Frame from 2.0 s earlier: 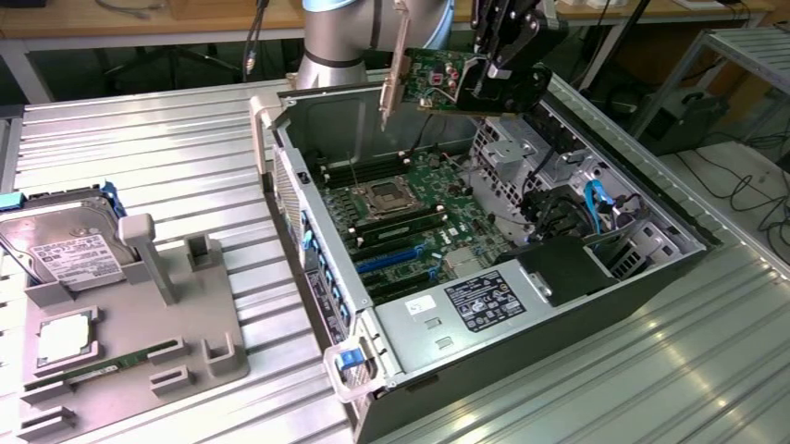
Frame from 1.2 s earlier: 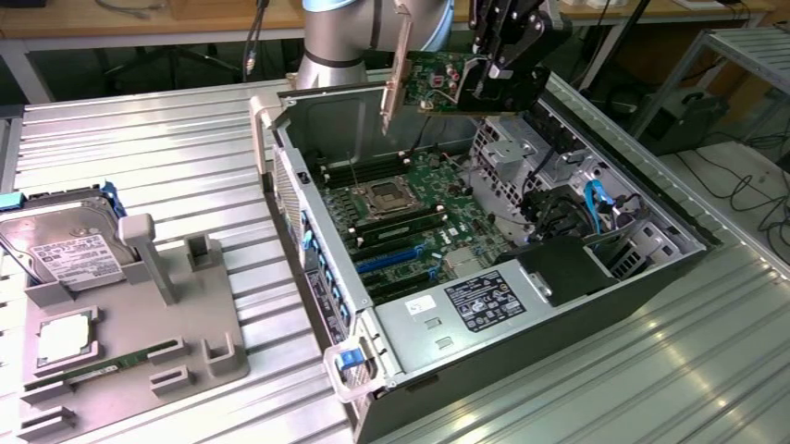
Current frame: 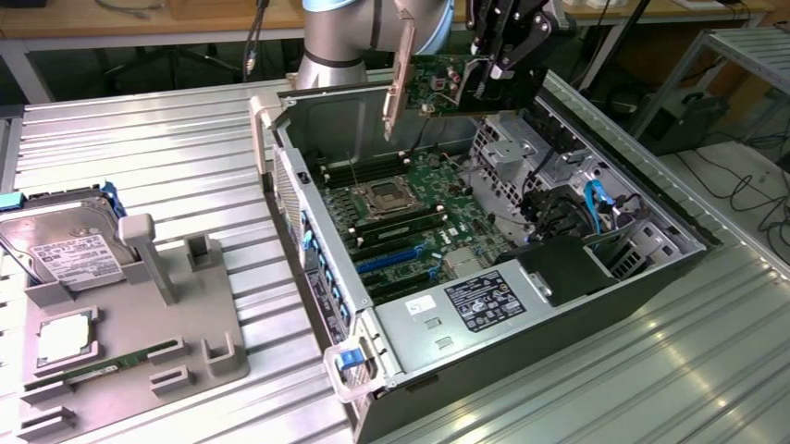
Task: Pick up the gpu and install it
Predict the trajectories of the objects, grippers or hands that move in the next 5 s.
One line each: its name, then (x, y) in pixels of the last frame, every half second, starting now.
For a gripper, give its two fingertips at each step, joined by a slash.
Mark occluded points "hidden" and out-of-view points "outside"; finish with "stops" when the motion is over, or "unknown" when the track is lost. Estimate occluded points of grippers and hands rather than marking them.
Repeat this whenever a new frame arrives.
graphics card with fan: (462, 86) (462, 88) (462, 90) (463, 93) (463, 94) (463, 95) (463, 96) (463, 97) (459, 108) (454, 119) (450, 130)
gripper: (477, 85)/(485, 95) (477, 87)/(485, 97) (476, 91)/(485, 101) (477, 93)/(486, 103) (477, 94)/(486, 104) (477, 94)/(486, 104) (477, 94)/(486, 104) (476, 96)/(486, 106) (474, 103)/(483, 113) (467, 120)/(476, 130) (465, 127)/(474, 137)

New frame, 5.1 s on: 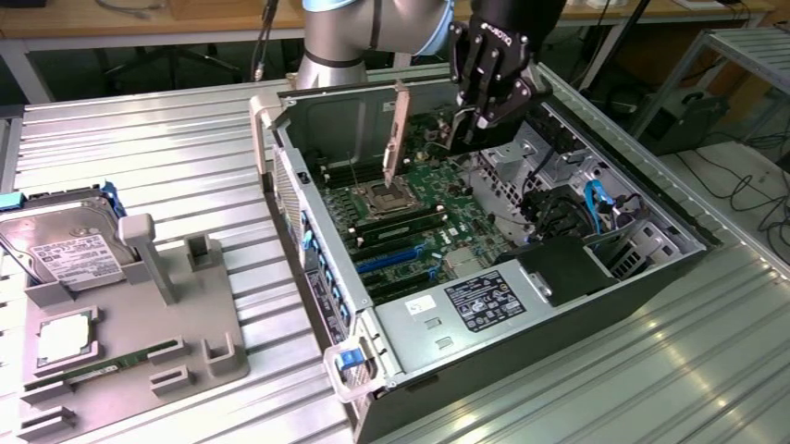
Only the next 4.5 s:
graphics card with fan: (449, 132) (446, 138) (443, 144) (441, 150) (437, 157) (433, 163) (429, 169) (424, 175) (419, 183) (413, 189)
gripper: (464, 129)/(473, 139) (461, 136)/(470, 146) (458, 141)/(466, 151) (454, 146)/(463, 156) (452, 153)/(460, 163) (449, 159)/(457, 169) (446, 166)/(454, 176) (439, 172)/(446, 182) (432, 179)/(439, 189) (426, 185)/(433, 195)

